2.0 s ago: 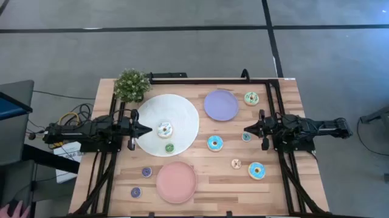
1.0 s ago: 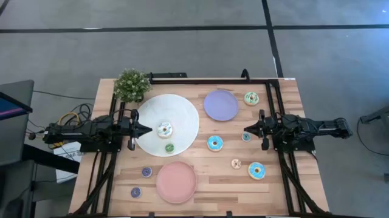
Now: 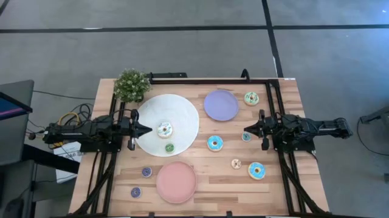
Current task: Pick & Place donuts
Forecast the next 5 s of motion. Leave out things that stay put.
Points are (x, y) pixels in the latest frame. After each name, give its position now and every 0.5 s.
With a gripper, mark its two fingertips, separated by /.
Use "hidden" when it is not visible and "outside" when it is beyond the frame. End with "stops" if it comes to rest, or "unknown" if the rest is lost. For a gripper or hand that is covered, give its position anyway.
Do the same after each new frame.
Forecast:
robot's left gripper: (153, 130)/(153, 130) (153, 130)/(153, 130) (153, 130)/(153, 130) (152, 129)/(152, 129) (157, 120)/(157, 120) (162, 118)/(162, 118) (168, 118)/(168, 118) (169, 117)/(171, 121) (161, 116)/(166, 127) stops

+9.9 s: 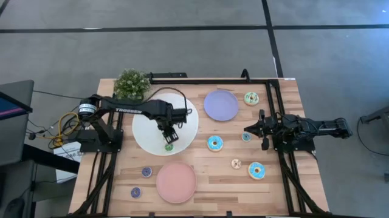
white donut with teal stripes: (168, 132) (170, 160) (169, 168) (169, 177) (169, 182) stops
robot's left gripper: (167, 129)/(169, 134) (167, 157)/(170, 162) (165, 173)/(168, 177) (163, 177)/(167, 182) (163, 177)/(167, 182) (163, 177)/(167, 183) (163, 176)/(168, 183) (175, 172)/(179, 179) (175, 171)/(179, 178) (178, 167)/(182, 173) (190, 157)/(190, 157)

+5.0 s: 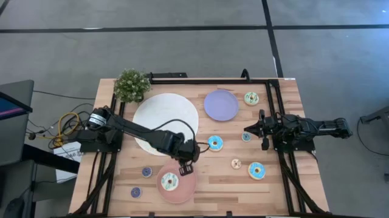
robot's left gripper: (190, 157)/(190, 157) (210, 140)/(210, 140) (199, 134)/(199, 134) (177, 129)/(177, 129) (169, 130)/(169, 130) (166, 135)/(166, 135) (159, 135)/(159, 135) (156, 133)/(156, 133) stops
robot's right gripper: (244, 130)/(244, 130) (244, 130)/(244, 130) (244, 130)/(244, 130) (244, 130)/(244, 130) (244, 130)/(244, 130) (242, 122)/(242, 122) (229, 115)/(229, 115) (249, 127)/(250, 126) (243, 137)/(252, 134) stops

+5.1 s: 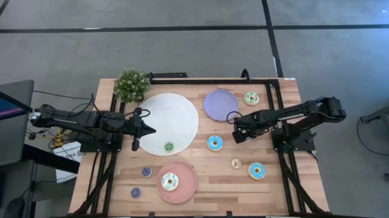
small blue donut: (246, 137) (246, 137) (246, 137) (237, 124) (228, 111) (219, 99) stops
robot's left gripper: (157, 131)/(157, 131) (157, 130)/(157, 130) (157, 130)/(157, 130) (157, 130)/(157, 130) (157, 130)/(157, 130) (157, 129)/(157, 129) (157, 128)/(157, 128) (157, 128)/(157, 128) (159, 122)/(160, 126) (165, 120)/(167, 127) (171, 129)/(172, 138)
robot's right gripper: (241, 139)/(251, 135) (240, 139)/(250, 136) (241, 139)/(248, 137) (237, 134)/(242, 132) (214, 97)/(219, 95) (214, 101)/(220, 99) (215, 100)/(222, 97) (216, 98)/(223, 94) (225, 109)/(232, 105) (240, 126)/(248, 123) (242, 130)/(249, 126)

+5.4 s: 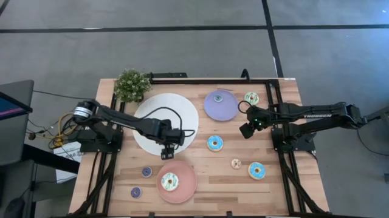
small green donut: hidden hidden hidden hidden hidden hidden hidden hidden (203, 107) (213, 106) (213, 107)
robot's left gripper: (172, 136)/(172, 148) (170, 140)/(171, 151) (172, 141)/(172, 152) (171, 142)/(171, 154) (171, 143)/(171, 154) (171, 145)/(171, 153) (173, 145)/(174, 152) (192, 125)/(195, 132) (203, 102)/(206, 109) (213, 103)/(215, 109) (214, 104)/(216, 110)
robot's right gripper: (243, 130)/(249, 125) (242, 129)/(249, 125) (242, 129)/(248, 124) (241, 129)/(248, 124) (241, 129)/(248, 124) (241, 129)/(248, 124) (241, 129)/(247, 124) (240, 128)/(246, 124) (235, 126)/(241, 122) stops

